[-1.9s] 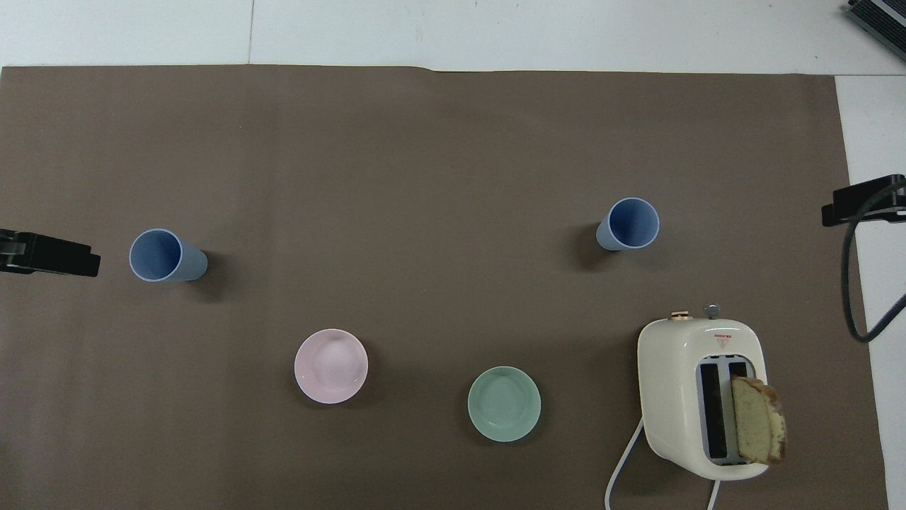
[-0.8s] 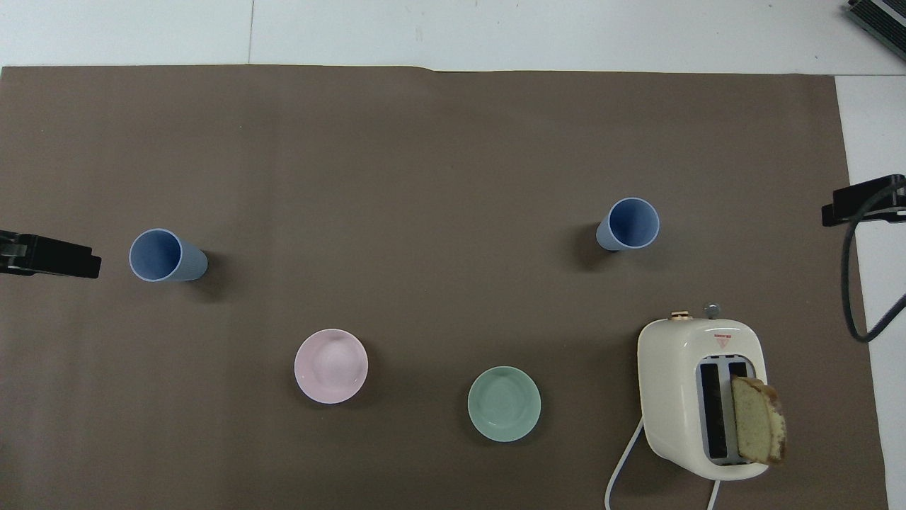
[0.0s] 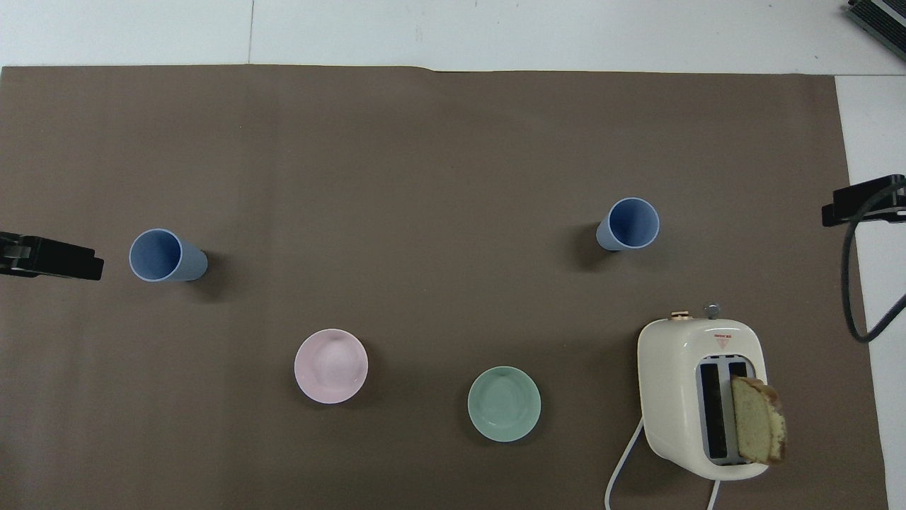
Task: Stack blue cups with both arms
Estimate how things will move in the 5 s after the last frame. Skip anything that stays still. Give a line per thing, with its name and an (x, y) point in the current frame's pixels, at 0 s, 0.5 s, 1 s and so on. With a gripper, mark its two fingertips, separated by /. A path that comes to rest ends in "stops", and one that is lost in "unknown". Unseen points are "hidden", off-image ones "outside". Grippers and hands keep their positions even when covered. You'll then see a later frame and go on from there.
robot's left gripper: (92, 268)/(6, 261) (93, 269)/(7, 262) (93, 269)/(7, 262) (93, 271)/(7, 264) (93, 271)/(7, 264) (93, 271)/(7, 264) (87, 268)/(1, 263) (116, 239)/(44, 241) (123, 234)/(62, 243) (153, 249)/(99, 260) (143, 254)/(134, 256)

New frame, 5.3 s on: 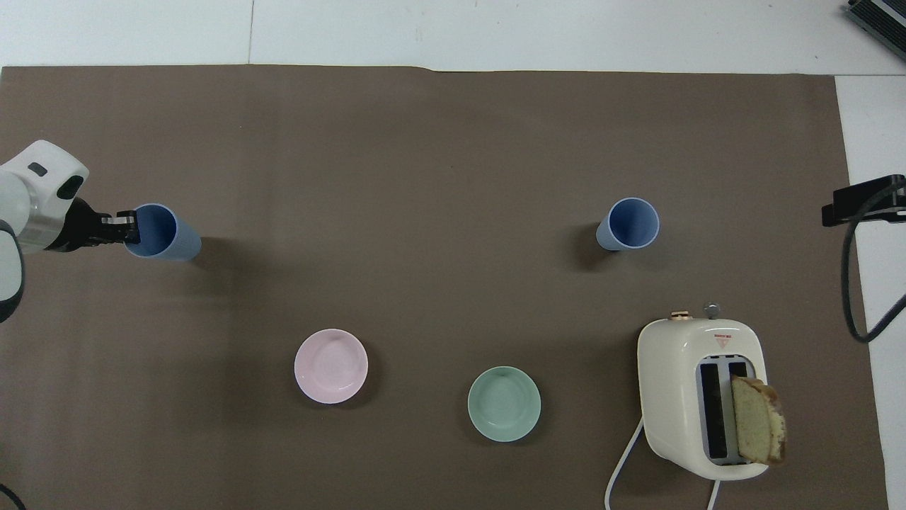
blue cup: (160, 232) (208, 215) (282, 205) (377, 214) (412, 225) (425, 233) stops
blue cup: (628, 224) (628, 224) (628, 224) (628, 224) (628, 224) (628, 224) (628, 224) (628, 224) (628, 224) (629, 221) (611, 203)
robot's left gripper: (133, 236)/(130, 237) (166, 201)/(163, 202) (298, 216)/(296, 217) (366, 220)/(363, 221) (389, 229)/(387, 229) (404, 237)/(402, 237) (410, 231)/(386, 237) (369, 216)/(312, 224) (269, 224)/(203, 222) (189, 243)/(114, 235) (138, 266)/(56, 259)
robot's right gripper: outside/(831, 215) outside/(831, 215) (858, 204)/(781, 205) (767, 218)/(704, 220) (738, 209)/(680, 212) (734, 210)/(676, 212) (701, 209)/(647, 213) (690, 212)/(638, 216) (674, 218)/(637, 221) (651, 216)/(649, 216) (633, 195)/(630, 195)

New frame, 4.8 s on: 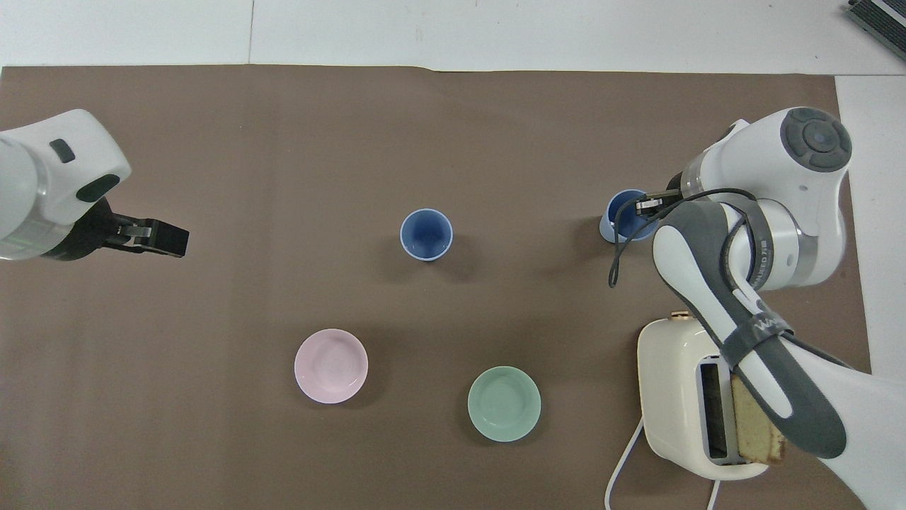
blue cup: (630, 217) (589, 188) (522, 200) (456, 211) (436, 211) (432, 212) (426, 219) (426, 221) (425, 225) (426, 230) (426, 232)
robot's left gripper: (149, 258)/(69, 250) (120, 265)/(36, 257) (97, 267)/(14, 259) (104, 271)/(23, 260) (104, 271)/(23, 260) (105, 271)/(24, 262) (97, 270)/(15, 263) stops
robot's right gripper: (650, 204)/(647, 204) (609, 189)/(606, 189) (533, 209)/(529, 208) (481, 220)/(478, 220) (467, 216)/(464, 216) (456, 224)/(453, 224) (458, 225)/(455, 225) (456, 226)/(453, 226) (453, 227)/(450, 226) (464, 231)/(442, 229) (491, 217)/(453, 217)

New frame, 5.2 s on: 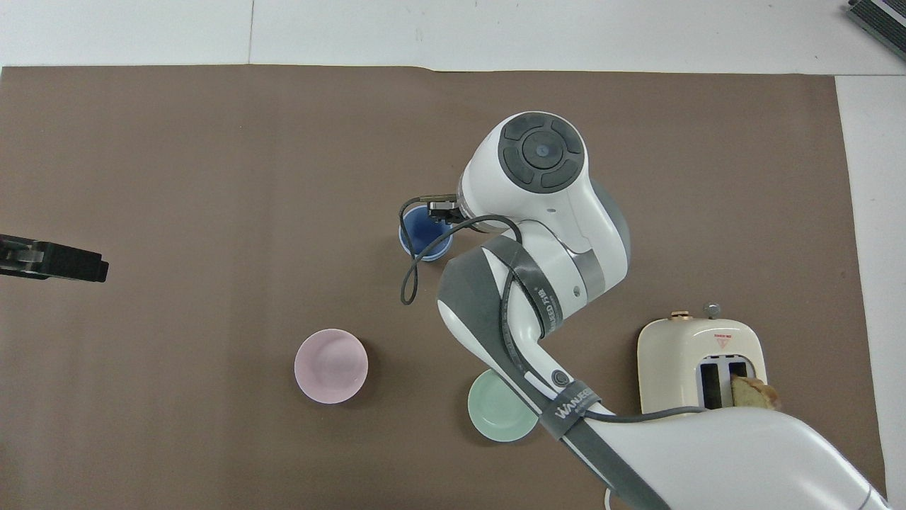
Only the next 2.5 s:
robot's right gripper: (539, 199)/(483, 204) (678, 183)/(610, 189) (790, 178)/(715, 185) (836, 209)/(753, 214) (880, 229)/(791, 232) (871, 231)/(785, 233)

